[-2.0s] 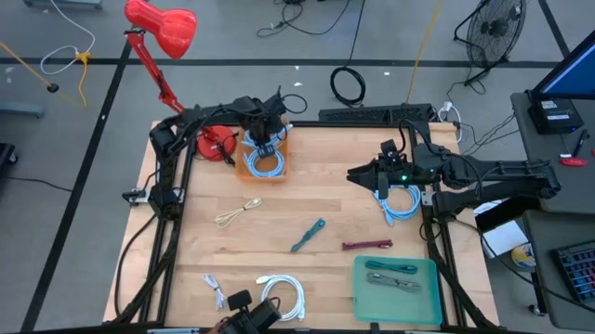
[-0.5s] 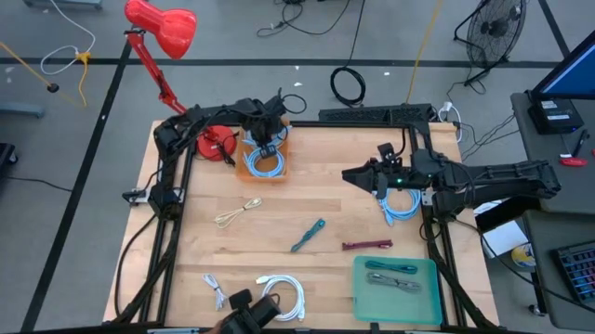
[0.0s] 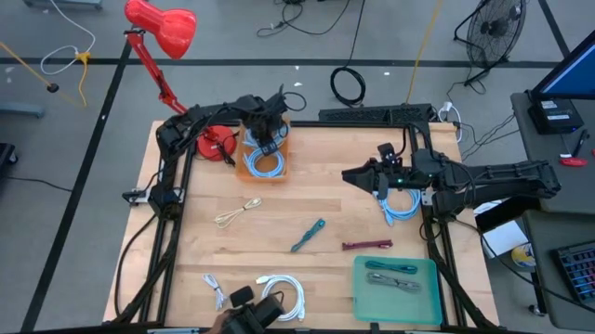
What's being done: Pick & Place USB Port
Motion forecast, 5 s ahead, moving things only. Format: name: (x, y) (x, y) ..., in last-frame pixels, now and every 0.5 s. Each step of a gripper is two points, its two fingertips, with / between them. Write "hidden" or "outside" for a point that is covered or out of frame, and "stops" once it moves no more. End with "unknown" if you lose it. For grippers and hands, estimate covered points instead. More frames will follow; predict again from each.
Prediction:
robot's left gripper: (262, 138)/(265, 144) (266, 132)/(270, 140) (257, 108)/(258, 109) (256, 111)/(257, 111) (262, 118)/(262, 118) (263, 115)/(263, 115) (262, 112)/(262, 112) (262, 114)/(262, 114) (263, 118)/(263, 118) (263, 116)/(263, 116) (268, 122)/(268, 122)

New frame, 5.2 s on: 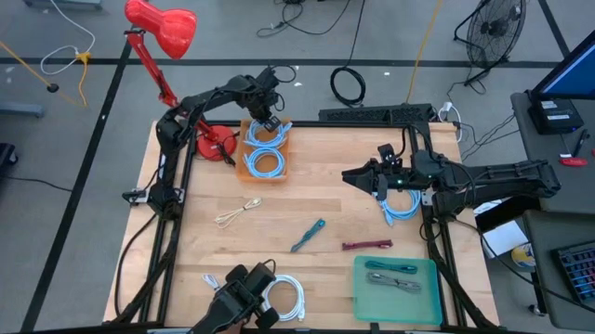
robot's left gripper: (268, 122)/(268, 122) (267, 125)/(267, 125) (263, 113)/(263, 113) (261, 111)/(261, 111) (265, 116)/(265, 116) (264, 113)/(264, 113) (264, 113)/(264, 113) (264, 114)/(264, 114) (265, 116)/(265, 116) (265, 118)/(265, 118) (266, 122)/(266, 122)

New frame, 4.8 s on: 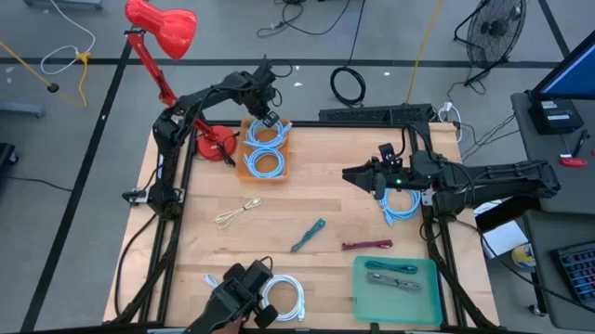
robot's left gripper: (267, 121)/(267, 121) (265, 124)/(265, 124) (267, 136)/(267, 136) (269, 140)/(269, 140) (266, 129)/(266, 129) (264, 118)/(264, 118) (257, 118)/(257, 118) (259, 121)/(259, 121) (258, 130)/(258, 130) (255, 123)/(256, 123) (268, 129)/(268, 129)

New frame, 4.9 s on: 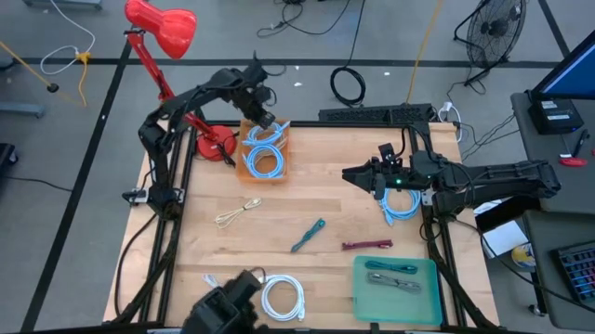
robot's left gripper: (265, 124)/(265, 124) (276, 143)/(276, 143) (271, 149)/(271, 149) (272, 148)/(272, 148) (270, 143)/(270, 143) (277, 141)/(277, 141) (282, 186)/(282, 186) (286, 215)/(287, 215) (296, 214)/(296, 214) stops
robot's right gripper: (343, 175)/(343, 171) (343, 176)/(343, 173) (344, 178)/(343, 174) (344, 178)/(343, 174) (344, 178)/(343, 174) (344, 183)/(343, 179) (349, 200)/(347, 196) (365, 218)/(365, 211) (371, 237)/(370, 228) (364, 241)/(363, 231) (364, 247)/(363, 236)

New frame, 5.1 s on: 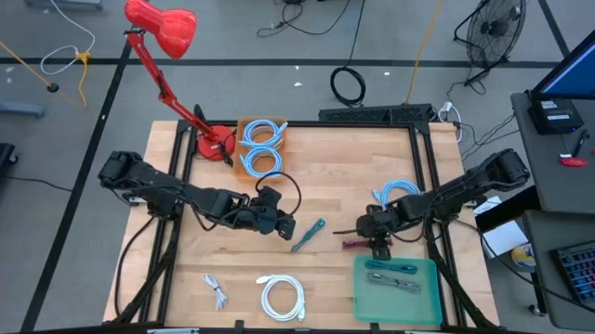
maroon USB cable: (368, 244) (370, 231) (376, 248) (392, 284) (399, 297) (394, 296) stops
teal USB cable: (309, 235) (309, 235) (309, 235) (309, 235) (309, 235) (309, 235) (309, 235) (309, 235) (309, 235) (325, 235) (364, 237)
robot's left gripper: (294, 218)/(294, 218) (294, 220)/(294, 220) (289, 223)/(290, 223) (287, 226)/(288, 226) (287, 227)/(288, 228) (288, 225)/(289, 226) (290, 223)/(291, 224) (289, 229)/(289, 230) stops
robot's right gripper: (366, 247)/(365, 236) (367, 232)/(367, 231) (373, 248)/(373, 247) (387, 287)/(387, 286) (394, 298)/(396, 294) (378, 293)/(380, 283) (346, 252)/(345, 244) (324, 234)/(324, 225) (312, 244)/(309, 233) (318, 225)/(318, 224) (362, 236)/(362, 235)

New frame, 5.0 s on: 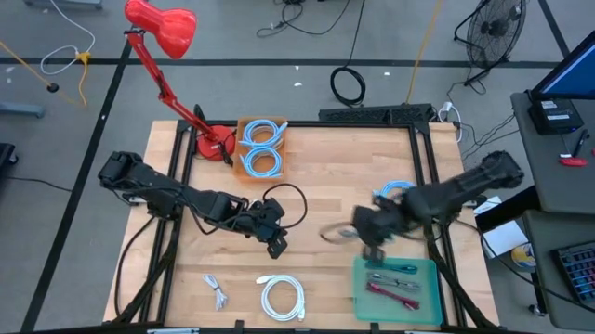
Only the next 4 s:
teal USB cable: (364, 237) (396, 289) (398, 312) (392, 314) stops
cream USB cable: (237, 213) (237, 213) (237, 213) (237, 213) (237, 213) (237, 213) (245, 211) (281, 201) (298, 199)
robot's left gripper: (288, 233)/(288, 234) (285, 234)/(285, 235) (286, 231)/(286, 231) (287, 232)/(287, 232) (258, 218)/(259, 219) (234, 211)/(240, 218) (236, 216)/(237, 216) (285, 203)/(285, 203) (299, 205)/(299, 205)
robot's right gripper: (362, 236)/(362, 235) (400, 307)/(400, 305) (397, 315)/(397, 313) (395, 318)/(395, 309) (381, 280)/(383, 269) (352, 242)/(354, 232) (337, 232)/(340, 223) (325, 211)/(327, 204) (309, 204)/(309, 197)

